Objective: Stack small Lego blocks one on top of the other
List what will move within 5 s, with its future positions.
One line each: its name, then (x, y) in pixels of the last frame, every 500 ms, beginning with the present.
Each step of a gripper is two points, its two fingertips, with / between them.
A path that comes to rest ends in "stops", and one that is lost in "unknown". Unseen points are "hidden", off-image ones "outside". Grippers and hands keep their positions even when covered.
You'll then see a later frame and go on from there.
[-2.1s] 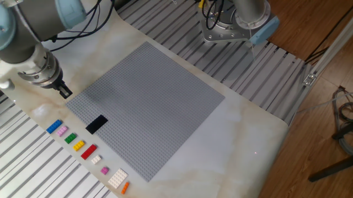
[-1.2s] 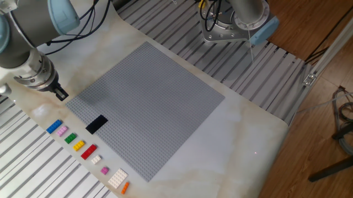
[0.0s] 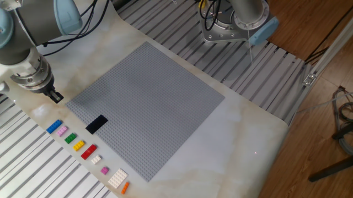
gripper: (55, 98)/(54, 98) (51, 103)/(50, 102) (52, 113)/(47, 108) (55, 121)/(44, 112) (56, 122)/(42, 112) (57, 123)/(40, 112) (56, 126)/(39, 116) (54, 128)/(39, 118) (54, 130)/(41, 121) (56, 132)/(43, 123) (56, 131)/(45, 123)

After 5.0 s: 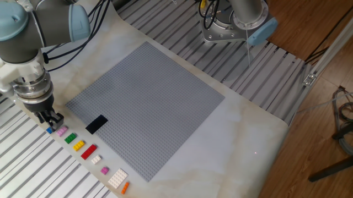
gripper: (56, 131)/(45, 123) (58, 130)/(47, 123) (61, 128)/(52, 121) (61, 128)/(52, 121) (60, 128)/(52, 122) (60, 130)/(54, 124) (59, 129)/(54, 125) (58, 130)/(54, 127) (56, 130)/(54, 128) (55, 128)/(53, 126) (56, 123)/(54, 122)

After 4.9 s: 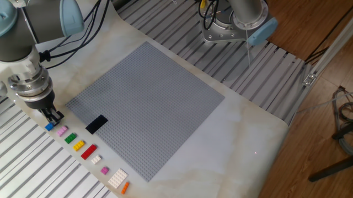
blue Lego brick: (53, 124) (62, 123) (72, 123) (83, 125) (89, 125) (93, 124) stops
gripper: (56, 125)/(54, 124) (60, 123)/(58, 121) (73, 124)/(71, 122) (84, 127)/(83, 125) (92, 125)/(90, 123) (95, 125)/(93, 123) (96, 125)/(94, 123) stops

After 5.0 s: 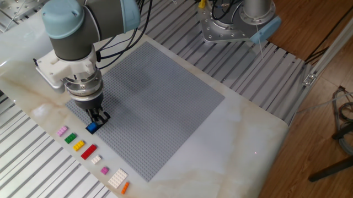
gripper: (98, 125)/(97, 123) (98, 126)/(96, 125) (98, 124)/(96, 123) (97, 127)/(95, 125) (96, 128)/(95, 126) (95, 127)/(94, 125) (95, 127)/(93, 125) (95, 128)/(91, 125) (97, 133)/(88, 125) stops

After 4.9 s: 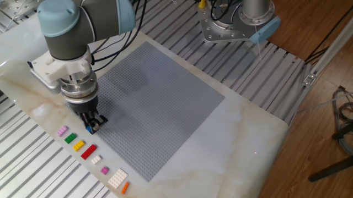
gripper: (96, 133)/(89, 127) (94, 130)/(88, 125) (92, 128)/(90, 126) (94, 128)/(92, 126) (95, 126)/(93, 124) (94, 121)/(92, 119) (83, 124)/(81, 122) (73, 130)/(66, 125) (70, 134)/(60, 127) (65, 135)/(56, 128) (63, 135)/(54, 130)

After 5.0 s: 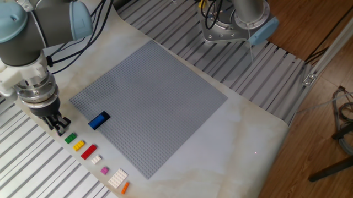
light pink Lego brick: (62, 131) (62, 131) (62, 131) (62, 131) (64, 129) (69, 126) (82, 125) (90, 122) (94, 119) stops
gripper: (63, 135)/(54, 130) (63, 136)/(56, 130) (65, 137)/(58, 131) (64, 136)/(59, 132) (63, 134)/(62, 132) (69, 131)/(68, 129) (83, 129)/(81, 127) (91, 125)/(90, 123) (94, 123)/(93, 121) (96, 122)/(95, 120) (98, 121)/(96, 119)

